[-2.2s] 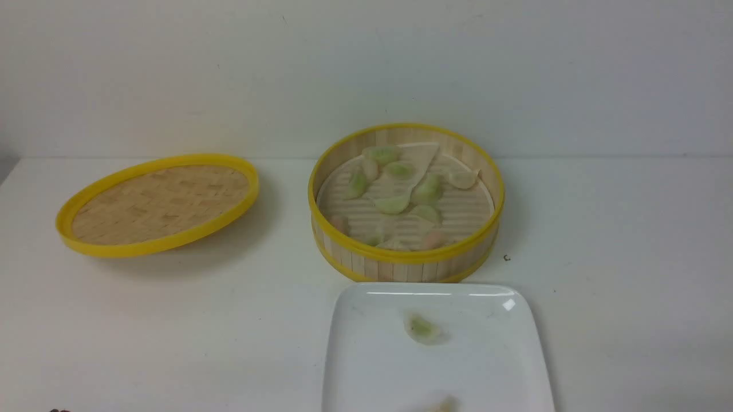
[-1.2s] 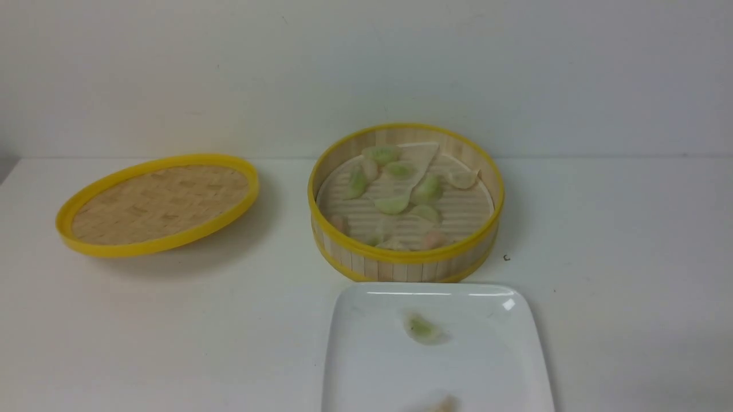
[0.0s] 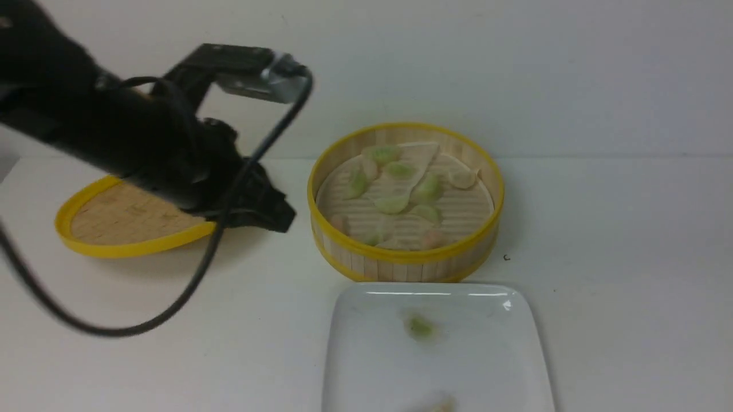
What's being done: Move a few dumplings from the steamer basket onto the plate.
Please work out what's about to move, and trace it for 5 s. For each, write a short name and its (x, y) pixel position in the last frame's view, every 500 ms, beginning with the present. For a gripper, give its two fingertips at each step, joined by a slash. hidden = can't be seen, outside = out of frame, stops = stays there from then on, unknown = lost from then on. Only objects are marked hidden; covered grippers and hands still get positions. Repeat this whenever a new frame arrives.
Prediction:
green dumpling: (371, 240) (371, 240) hidden (368, 208) (371, 225) (402, 330) (413, 381) (413, 390) stops
pink dumpling: (431, 240) (431, 240) (431, 240) (431, 240) (431, 240) hidden (431, 240) (431, 240) hidden (433, 211) (463, 251)
robot's left gripper: (283, 223)/(283, 223) (370, 221)/(380, 229) (367, 219)/(386, 235) (374, 236)/(383, 242) (384, 143)/(396, 149) (414, 352)/(425, 362) (393, 289)/(413, 302) (207, 201)/(207, 201) (146, 246)/(146, 246) (127, 239)/(127, 239) (131, 241)/(131, 241)
robot's right gripper: outside outside outside outside outside outside (715, 242)/(715, 242) (502, 193)/(506, 190) (425, 232)/(452, 217) (419, 241)/(439, 231) (457, 158)/(483, 146)

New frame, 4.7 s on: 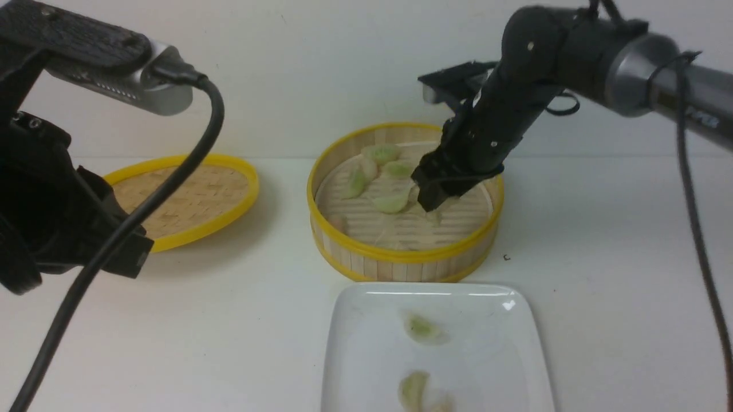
pink dumpling: (433, 211) (483, 278) (464, 386) (467, 394) stops
green dumpling: (425, 214) (425, 214) (425, 214) (425, 214) hidden (435, 241) (460, 295) (467, 354) stops
robot's left gripper: (128, 239)/(128, 239) (158, 252)/(158, 252) (181, 258)/(181, 258) (185, 251)/(185, 251) (180, 259)/(180, 259) (180, 260)/(180, 260) (186, 262)/(186, 262) (190, 264)/(190, 264) (192, 263)/(192, 263) (224, 210)/(224, 210) (185, 214)/(185, 214)
robot's right gripper: (426, 201)/(447, 190) (476, 261)/(502, 247) (447, 363)/(480, 341) (435, 173)/(475, 152) (407, 220)/(432, 207) (425, 164)/(437, 159) (483, 226)/(498, 220) (458, 343)/(480, 333) (528, 234)/(538, 229) outside outside

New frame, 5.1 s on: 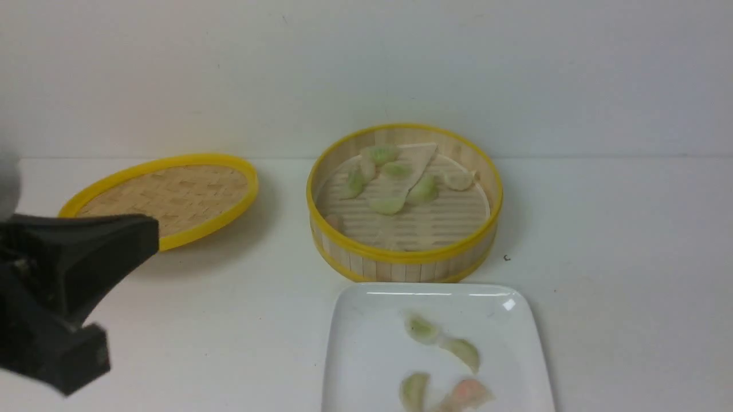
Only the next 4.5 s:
robot's left gripper: (157, 234)/(157, 234) (112, 297)/(112, 297) (84, 305)/(84, 305) outside outside stops

